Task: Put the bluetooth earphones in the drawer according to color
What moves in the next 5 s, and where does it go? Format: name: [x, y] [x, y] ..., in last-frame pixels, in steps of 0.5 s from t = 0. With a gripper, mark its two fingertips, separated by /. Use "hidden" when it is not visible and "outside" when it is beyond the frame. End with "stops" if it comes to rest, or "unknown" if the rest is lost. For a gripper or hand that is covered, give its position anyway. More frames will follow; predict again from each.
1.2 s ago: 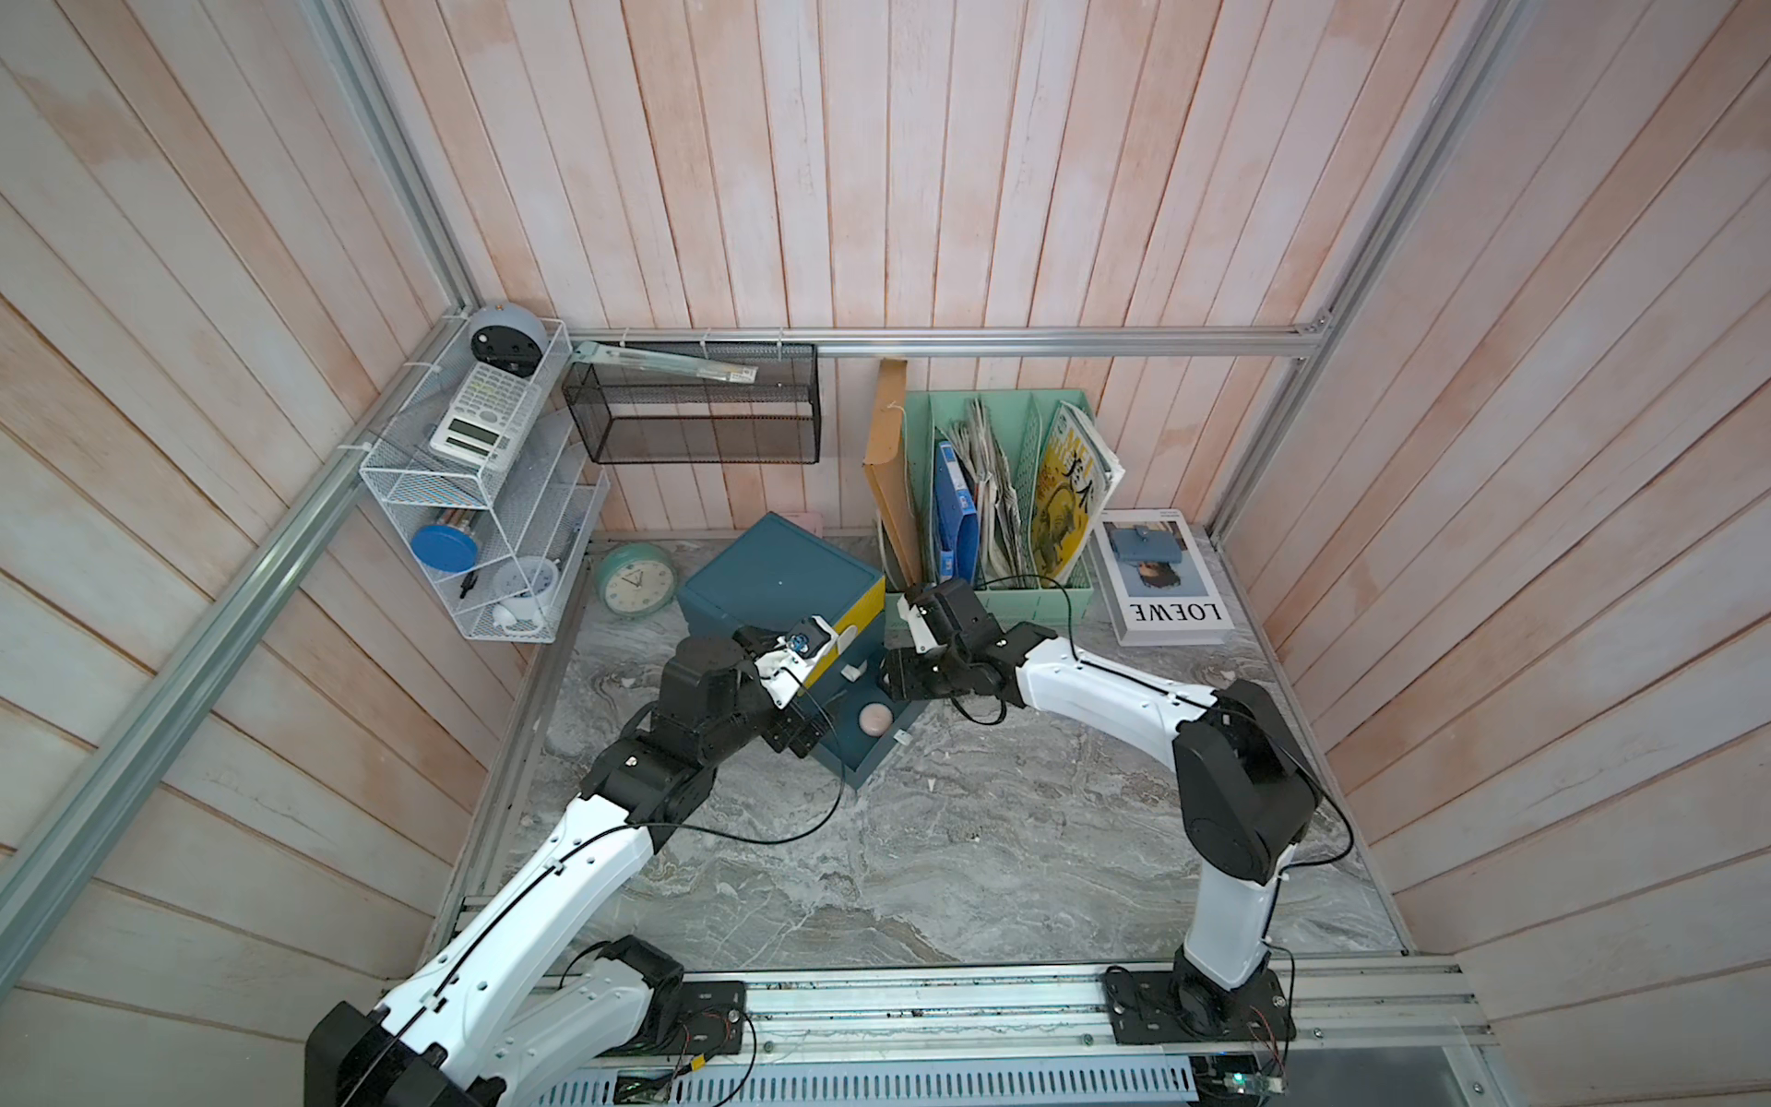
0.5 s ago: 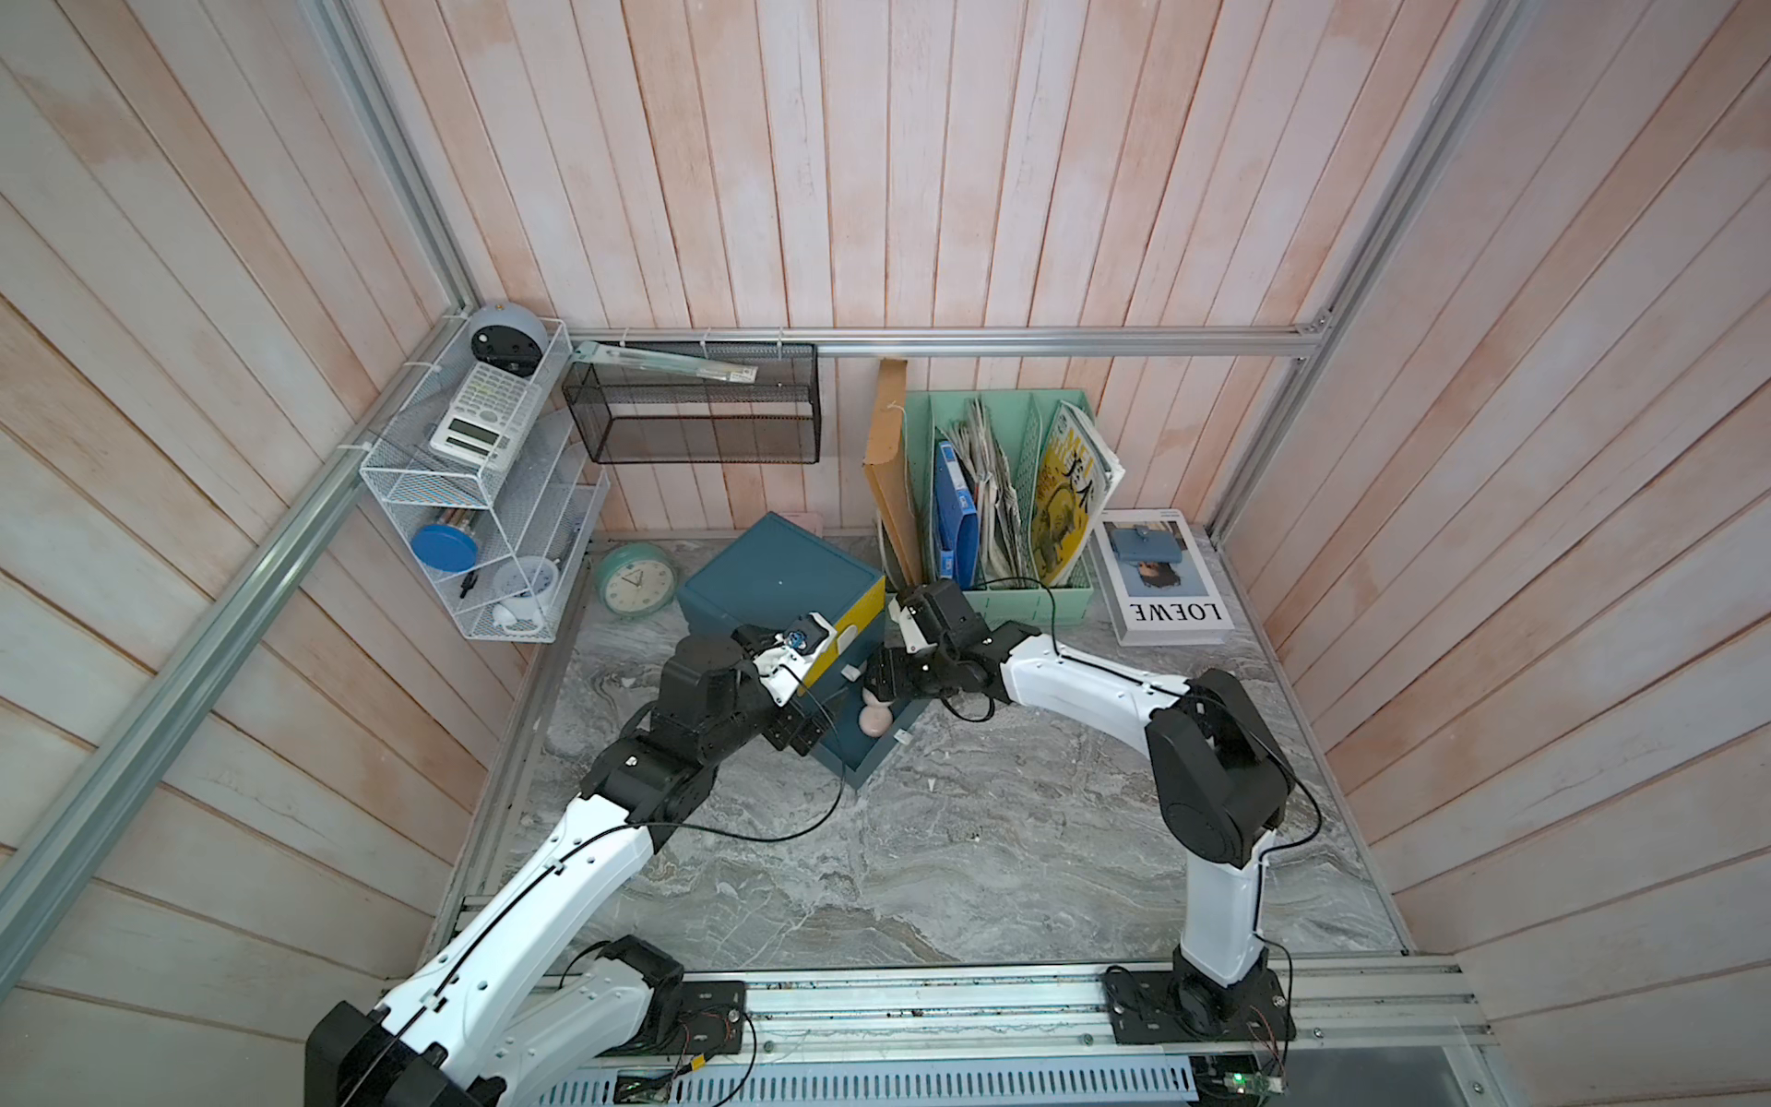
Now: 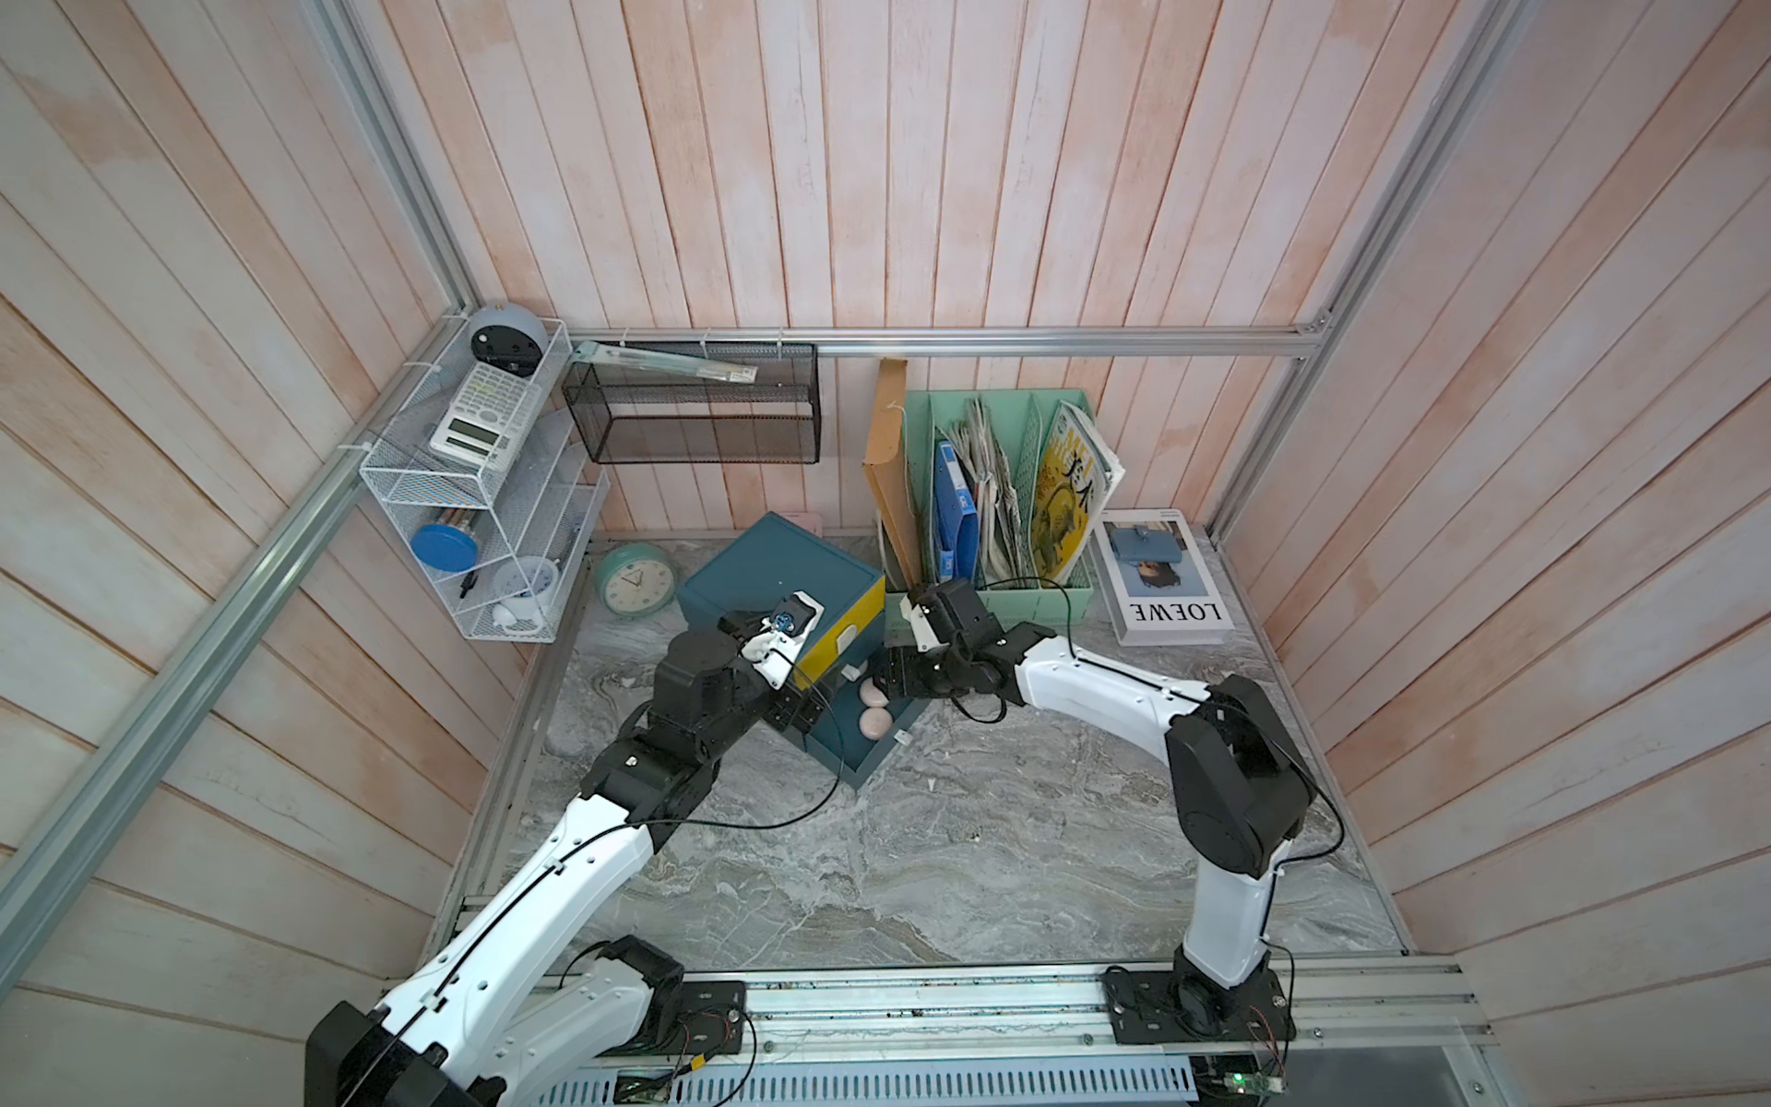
teal drawer: [861, 711] [861, 711] [861, 711] [858, 711] [849, 705] [833, 693] [818, 682] stops
robot's left gripper: [775, 615]/[839, 664] [803, 623]/[812, 629] [809, 633]/[809, 633] [804, 633]/[804, 634] [802, 630]/[802, 630] [802, 630]/[802, 630] [802, 630]/[802, 630] [802, 629]/[802, 630] [784, 597]/[784, 597] [696, 636]/[761, 638] [706, 647]/[781, 642]
robot's right gripper: [873, 680]/[912, 679] [910, 709]/[950, 708] [931, 725]/[936, 725] [920, 726]/[922, 726] [902, 711]/[904, 711] [883, 696]/[885, 697] [865, 685]/[866, 685] [863, 677]/[864, 677] [919, 611]/[921, 611] [897, 557]/[925, 550] [846, 571]/[873, 559]

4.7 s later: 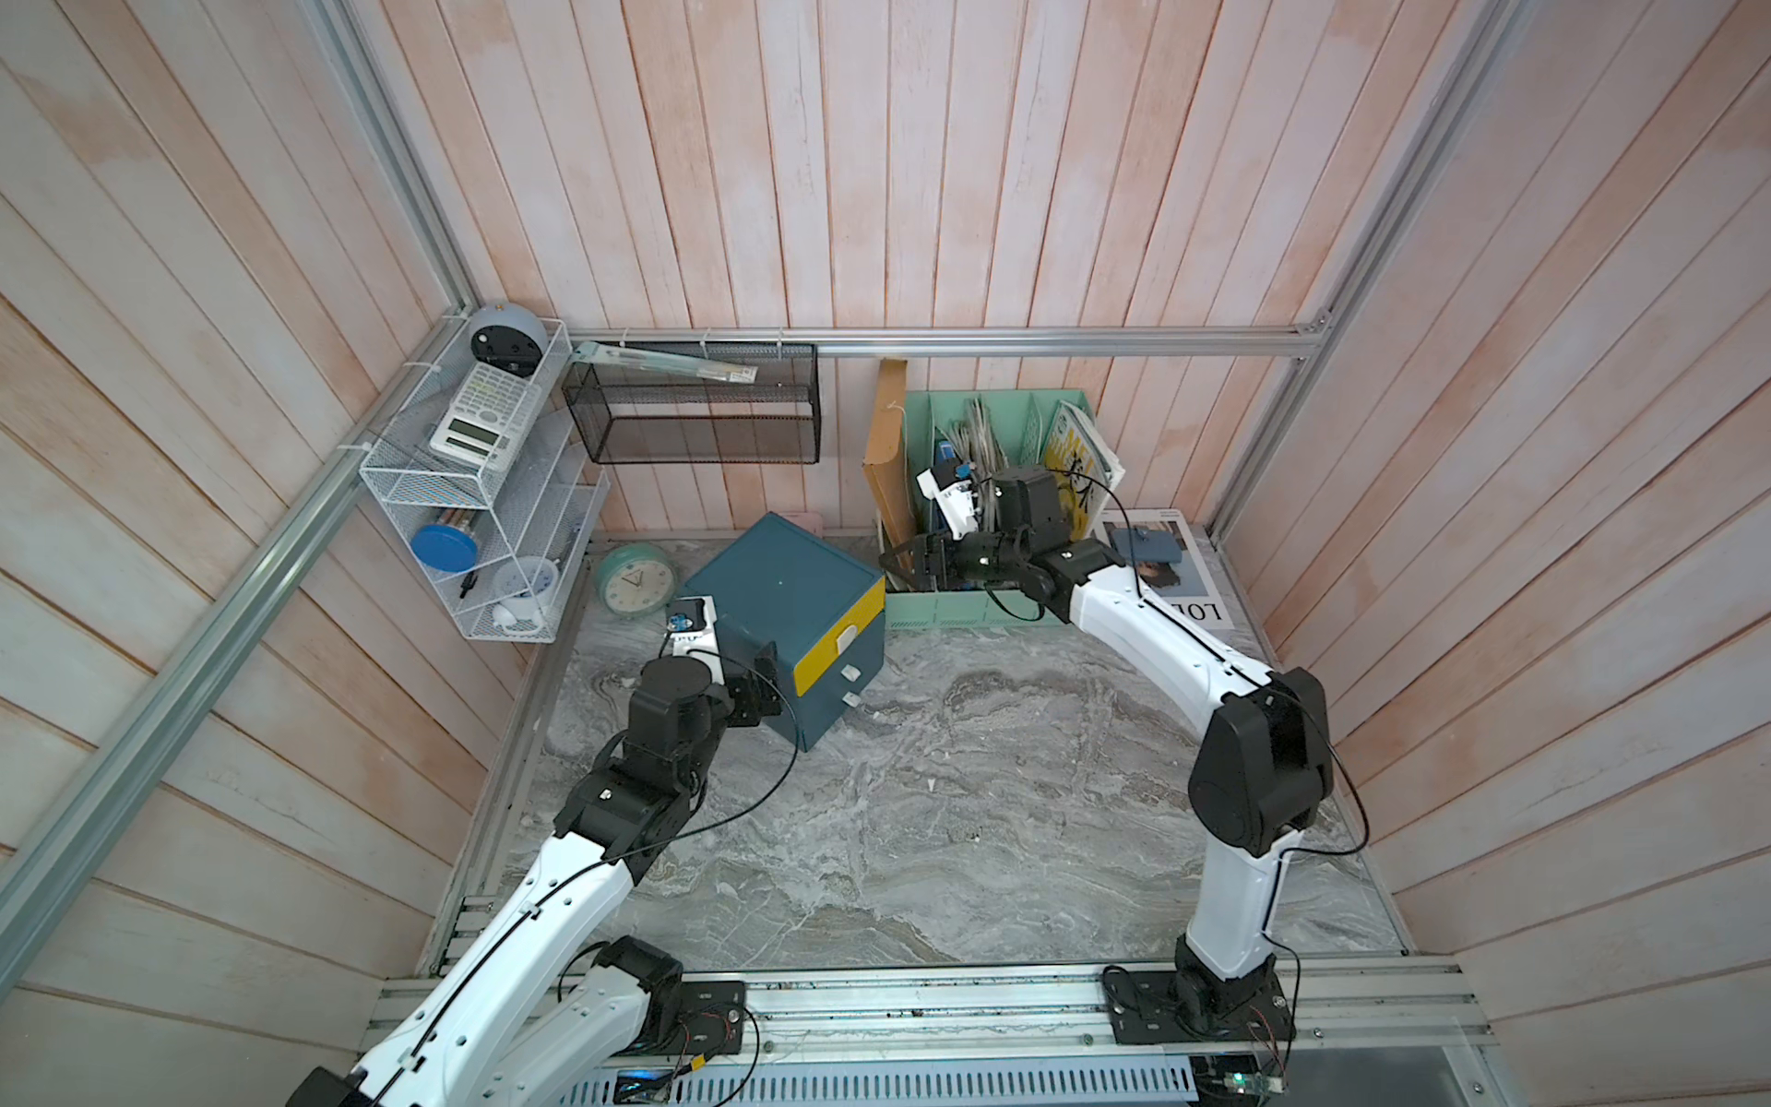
teal and yellow drawer cabinet: [786, 628] [787, 629] [797, 638] [817, 645] [827, 639] stops
robot's left gripper: [694, 651]/[771, 647] [707, 643]/[781, 637] [722, 640]/[795, 640] [743, 626]/[813, 630] [750, 613]/[819, 616] [733, 612]/[805, 616] [621, 640]/[703, 616] [613, 711]/[684, 681] [582, 720]/[649, 682] [597, 711]/[663, 680] [602, 699]/[668, 670]
robot's right gripper: [879, 561]/[907, 551] [839, 589]/[865, 576] [853, 614]/[876, 603] [878, 635]/[901, 628] [880, 639]/[902, 633] [887, 647]/[915, 640] [1029, 618]/[1085, 619] [1105, 674]/[1175, 683] [1122, 647]/[1194, 655] [1120, 680]/[1190, 687] [1132, 669]/[1201, 682]

